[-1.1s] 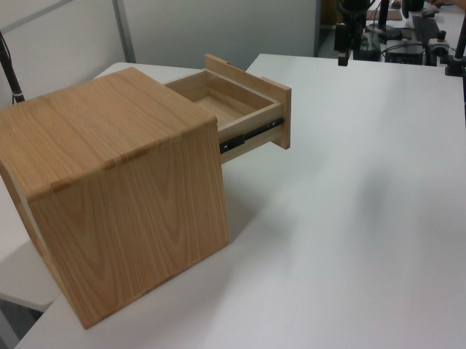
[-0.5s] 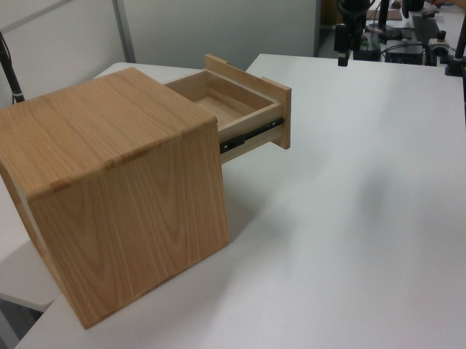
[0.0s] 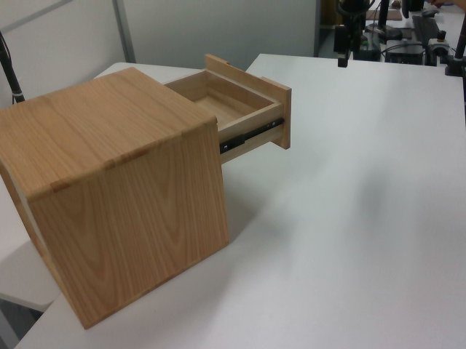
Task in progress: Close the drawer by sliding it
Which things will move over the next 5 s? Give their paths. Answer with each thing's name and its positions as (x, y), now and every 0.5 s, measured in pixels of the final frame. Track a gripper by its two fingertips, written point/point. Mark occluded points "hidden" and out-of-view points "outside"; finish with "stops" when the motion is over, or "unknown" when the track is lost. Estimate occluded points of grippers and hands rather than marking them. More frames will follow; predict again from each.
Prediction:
wooden drawer: (228, 109) (228, 109) (228, 109) (228, 109) (226, 110) (225, 110) (218, 113) (203, 120) (175, 133) hidden hidden
gripper: (354, 52)/(343, 67) (349, 63)/(345, 67) (320, 71)/(319, 72) (278, 80)/(278, 80) (259, 84)/(258, 85) (264, 85)/(264, 85) (257, 96)/(257, 96) (244, 112)/(244, 112) (209, 122)/(209, 123) (198, 130)/(199, 130) (200, 129)/(200, 129)

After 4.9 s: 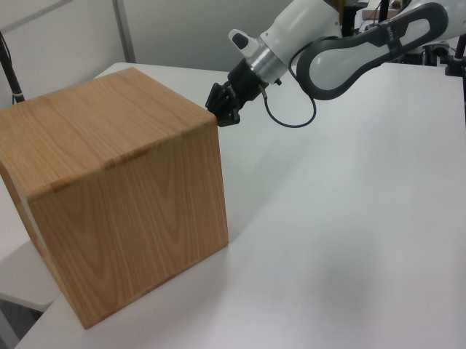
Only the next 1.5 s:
gripper: (198, 130)/(199, 130) (228, 127)/(228, 127) (290, 85)/(290, 85) (327, 66)/(327, 66)

